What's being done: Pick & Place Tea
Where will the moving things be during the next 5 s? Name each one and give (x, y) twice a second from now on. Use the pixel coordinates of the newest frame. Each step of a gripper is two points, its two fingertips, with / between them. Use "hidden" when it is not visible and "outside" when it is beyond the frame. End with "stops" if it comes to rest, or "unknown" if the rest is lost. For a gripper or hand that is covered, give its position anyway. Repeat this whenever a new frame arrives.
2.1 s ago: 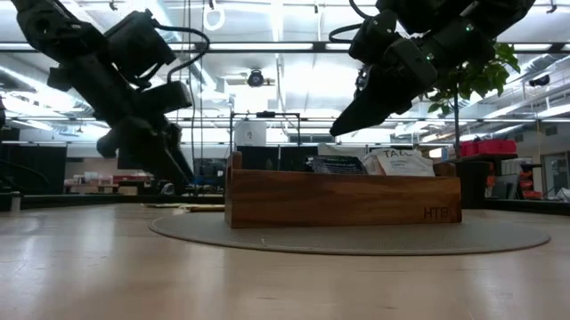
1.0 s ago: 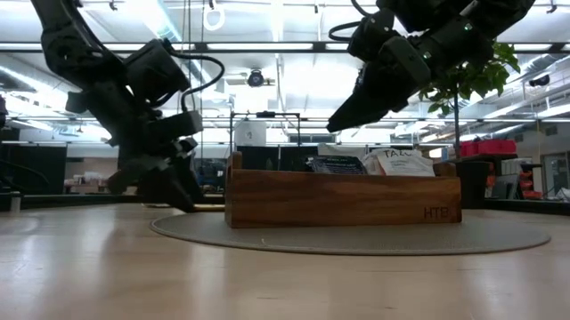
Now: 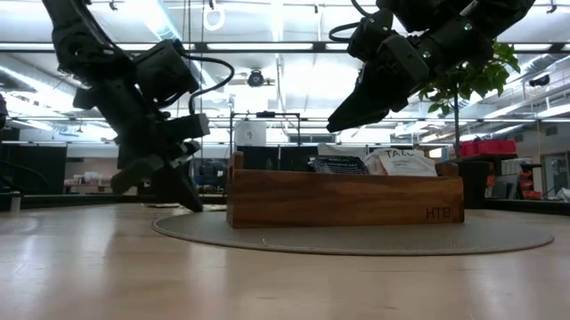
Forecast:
yellow tea packet: (215, 208) (225, 198) (245, 183) (258, 173) (258, 173) (260, 172) (266, 173) (272, 168) (276, 137) (263, 85) (255, 55)
robot's left gripper: (200, 210)/(200, 210) (214, 189)/(214, 189) (237, 161)/(237, 161) (244, 151)/(244, 151) (244, 151)/(244, 151) (246, 149)/(246, 149) (249, 146)/(249, 146) (263, 122)/(262, 121) (237, 55)/(234, 48) (228, 68)/(221, 52) (228, 54)/(222, 39)
robot's right gripper: (329, 122)/(328, 129) (320, 112)/(317, 115) (307, 127)/(304, 123) (272, 149)/(273, 147) (260, 155)/(261, 154) (264, 160)/(266, 160) (268, 164)/(268, 164) (275, 167)/(275, 167) (286, 123)/(286, 123) (276, 78)/(276, 78) (270, 50)/(270, 50)

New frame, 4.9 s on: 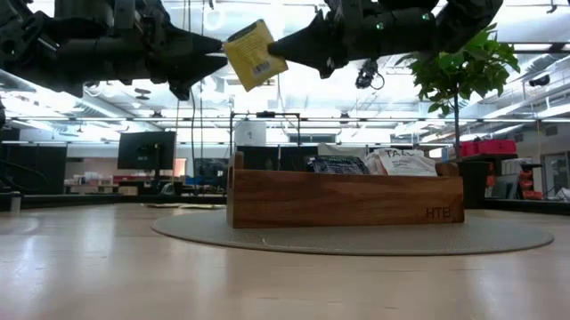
yellow tea packet: (255, 55) (255, 55) (256, 52) (256, 51) (253, 77) (279, 118) (276, 131) (274, 151) (272, 171) (270, 177) (270, 177)
robot's left gripper: (228, 60)/(222, 45) (237, 49)/(232, 34) (236, 42)/(235, 39) (237, 39)/(236, 39) (234, 60)/(234, 60) (263, 95)/(263, 95) (262, 106)/(262, 106) (257, 120)/(257, 119) (258, 152)/(258, 152) (258, 152)/(259, 151) (260, 117)/(264, 108)
robot's right gripper: (270, 50)/(270, 50) (269, 48)/(269, 48) (269, 47)/(269, 47) (291, 59)/(291, 63) (320, 66)/(322, 71) (339, 73)/(341, 78) (352, 75)/(353, 80) stops

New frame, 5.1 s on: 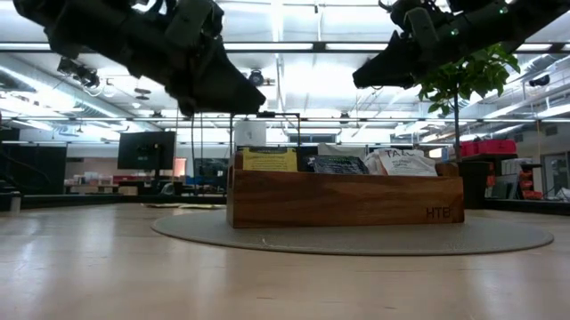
robot's left gripper: (259, 110)/(264, 101) (246, 121)/(251, 119) (232, 144)/(236, 144) (242, 150)/(246, 148) (243, 177)/(247, 179) (233, 196)/(234, 198) (235, 205)/(234, 207) (237, 211)/(236, 211) (232, 193)/(232, 193) (231, 187)/(231, 188) (231, 202)/(228, 205)
robot's right gripper: (353, 77)/(354, 82) (343, 93)/(345, 97) (342, 91)/(343, 95) (339, 92)/(340, 96) (336, 96)/(338, 100) stops

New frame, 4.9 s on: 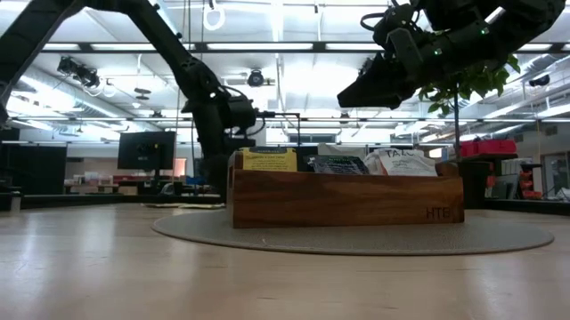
yellow tea packet: hidden hidden hidden (239, 184) (257, 137) (275, 106) (292, 89) (302, 82) (309, 97) (311, 107) (309, 99)
robot's left gripper: (232, 199)/(229, 202) (226, 214)/(224, 215) (227, 202)/(227, 202) (232, 179)/(232, 179) (253, 118)/(253, 118) (262, 97)/(262, 97) (282, 77)/(281, 77) (289, 71)/(289, 71) (294, 75)/(291, 71) (281, 82)/(276, 76) (289, 34)/(288, 33)
robot's right gripper: (338, 98)/(339, 103) (337, 96)/(338, 101) (337, 96)/(338, 101) (338, 110)/(338, 111) (322, 105)/(321, 102) (319, 87)/(314, 83) (320, 84)/(313, 78) (321, 81)/(315, 79) (321, 93)/(320, 93) (324, 104)/(324, 104) (320, 91)/(320, 91)

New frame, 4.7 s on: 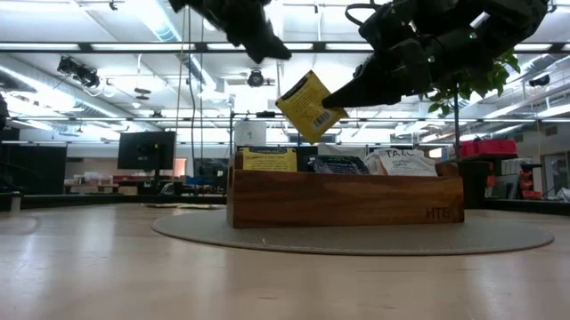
yellow tea packet: (311, 107) (308, 94) (304, 81) (302, 67) (301, 54) (300, 45) (284, 51) (277, 52) (277, 52) (276, 56) (270, 70)
robot's left gripper: (288, 56)/(286, 53) (299, 13)/(298, 13) (278, 20)/(278, 20) (243, 37)/(242, 37) (229, 73)/(229, 73) (234, 53)/(232, 46) (254, 51)/(250, 34) (258, 48)/(256, 38) (257, 43)/(257, 43) (257, 44)/(257, 44) (252, 54)/(252, 54)
robot's right gripper: (323, 104)/(323, 104) (317, 77)/(317, 77) (317, 80)/(317, 80) (314, 58)/(314, 58) (314, 55)/(314, 55) (313, 47)/(313, 47) (297, 49)/(297, 49) (290, 52)/(290, 52) (290, 51)/(290, 51) (290, 53)/(290, 53) (316, 66)/(314, 73)

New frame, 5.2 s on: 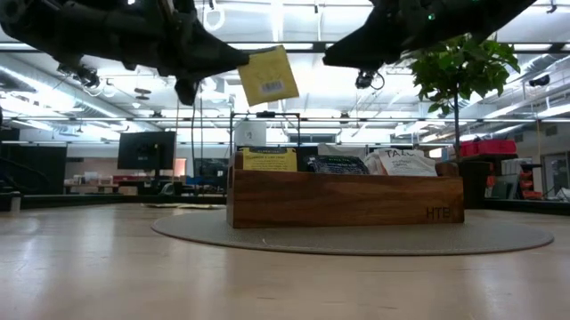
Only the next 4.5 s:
yellow tea packet: (267, 76) (273, 98) (279, 120) (273, 135) (268, 151) (275, 174) (280, 179) stops
robot's left gripper: (247, 60)/(247, 59) (240, 72)/(240, 72) (259, 97)/(259, 97) (252, 124)/(252, 124) (251, 130)/(252, 129) (250, 133)/(253, 127) (252, 110)/(256, 102) (234, 110)/(238, 106) (211, 147)/(215, 148) (207, 169)/(210, 172)
robot's right gripper: (325, 55)/(323, 61) (328, 63)/(327, 68) (332, 76)/(331, 79) stops

